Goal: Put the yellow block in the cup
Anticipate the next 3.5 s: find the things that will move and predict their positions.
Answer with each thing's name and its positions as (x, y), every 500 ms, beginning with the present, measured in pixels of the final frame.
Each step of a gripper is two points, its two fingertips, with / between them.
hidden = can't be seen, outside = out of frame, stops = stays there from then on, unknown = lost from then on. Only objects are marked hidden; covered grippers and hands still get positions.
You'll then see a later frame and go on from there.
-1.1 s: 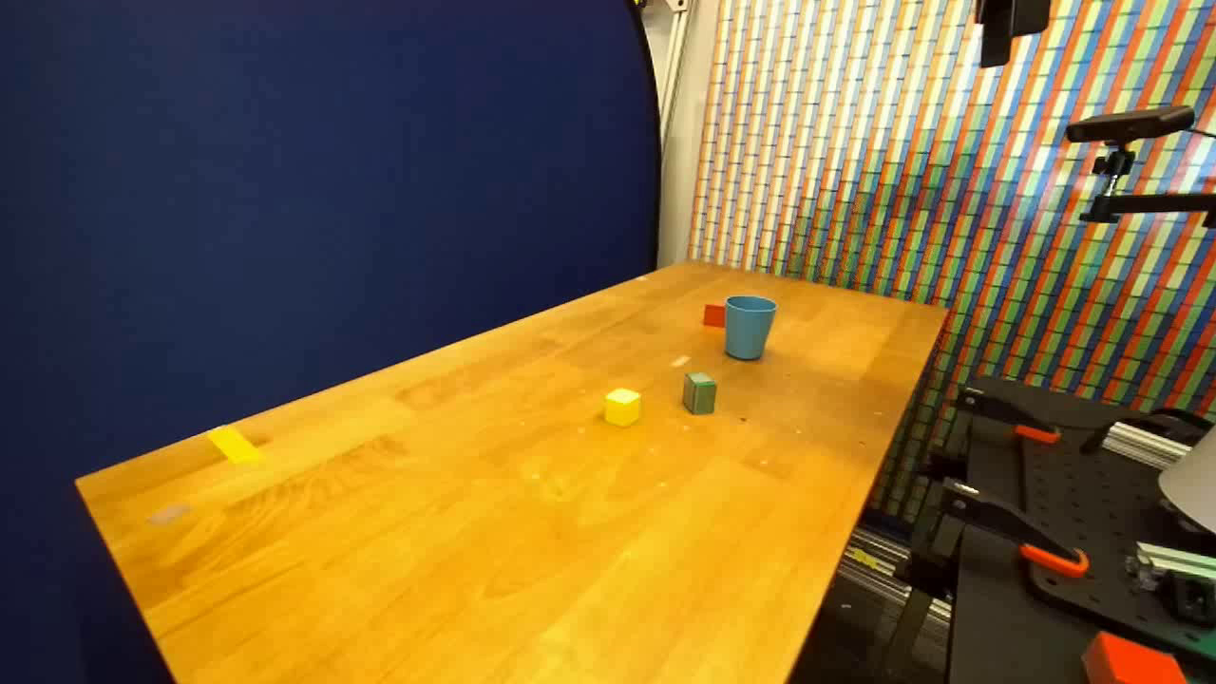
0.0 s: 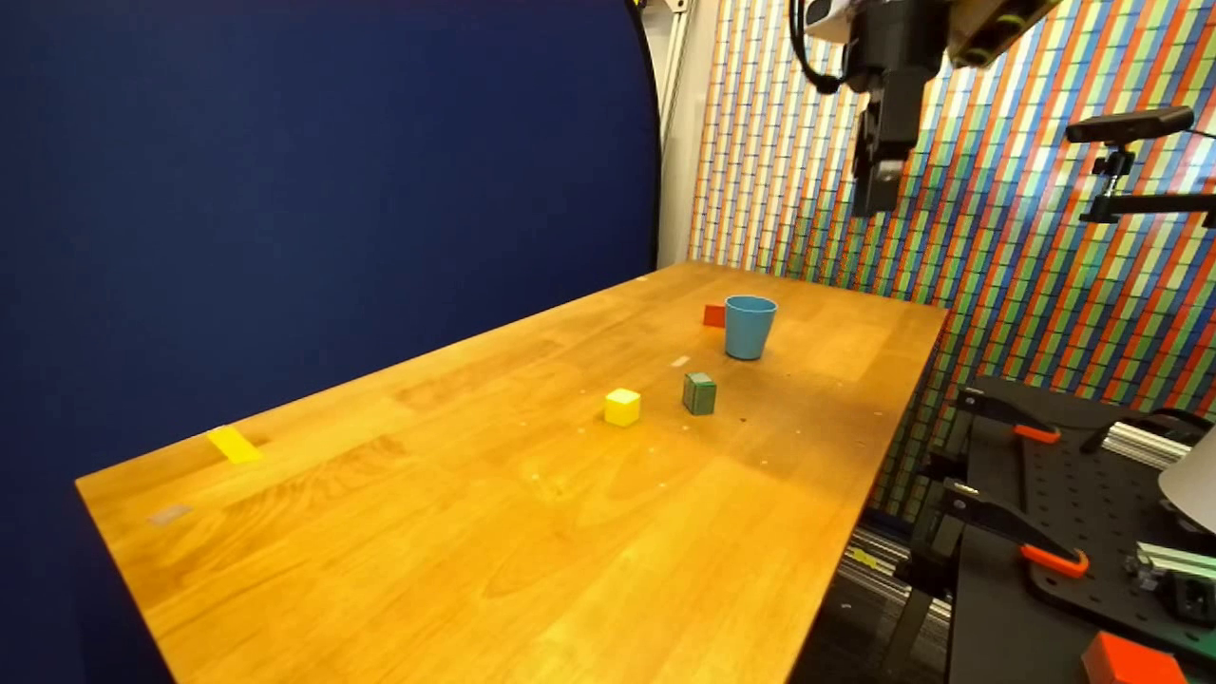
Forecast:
yellow block: (621, 407) (621, 407) (621, 407) (621, 406) (618, 398) (617, 385) (646, 296) (701, 243)
gripper: (864, 214)/(881, 210) (759, 339)/(771, 363) (668, 373)/(678, 405) (636, 373)/(643, 405) (625, 396)/(628, 421) (620, 393)/(621, 406) (647, 293)/(642, 304) (713, 251)/(705, 259)

